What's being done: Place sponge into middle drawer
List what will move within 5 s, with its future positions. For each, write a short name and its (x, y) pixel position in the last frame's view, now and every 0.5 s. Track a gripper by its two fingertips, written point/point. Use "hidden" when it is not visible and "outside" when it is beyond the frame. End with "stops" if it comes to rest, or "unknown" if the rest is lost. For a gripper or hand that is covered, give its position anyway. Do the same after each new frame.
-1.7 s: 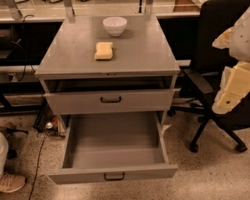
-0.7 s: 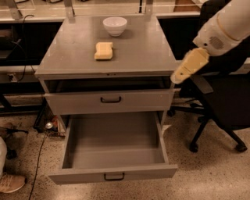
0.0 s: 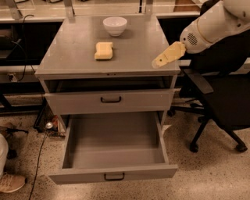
yellow sponge: (104, 51) (104, 51) (104, 51) (104, 51) (104, 51) (104, 51) (104, 51) (104, 51) (105, 51) (108, 51) (119, 57)
robot gripper: (154, 65)/(184, 37) (141, 63)/(171, 37) (128, 61)/(158, 37) (108, 54)/(139, 36) (95, 52)/(128, 36) (86, 53)/(122, 41) (83, 56)/(119, 46) (85, 58)/(117, 49) (92, 57)/(114, 50) (100, 55)/(114, 49) (112, 63)/(124, 54)

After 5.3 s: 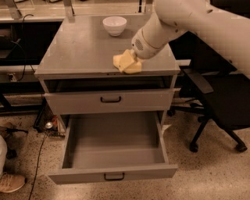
yellow sponge: (127, 64) (129, 70) (129, 80) (123, 97) (111, 117) (111, 120) (114, 131) (115, 142) (112, 143) (107, 141) (101, 139)
robot gripper: (121, 70)/(132, 60) (122, 77)/(133, 65) (122, 87)/(133, 75) (117, 104)/(128, 92) (105, 124)/(114, 112) (106, 127)/(115, 116) (108, 137)/(118, 127) (109, 148)/(119, 138) (107, 149)/(116, 139) (101, 147)/(112, 136) (91, 145)/(109, 131)

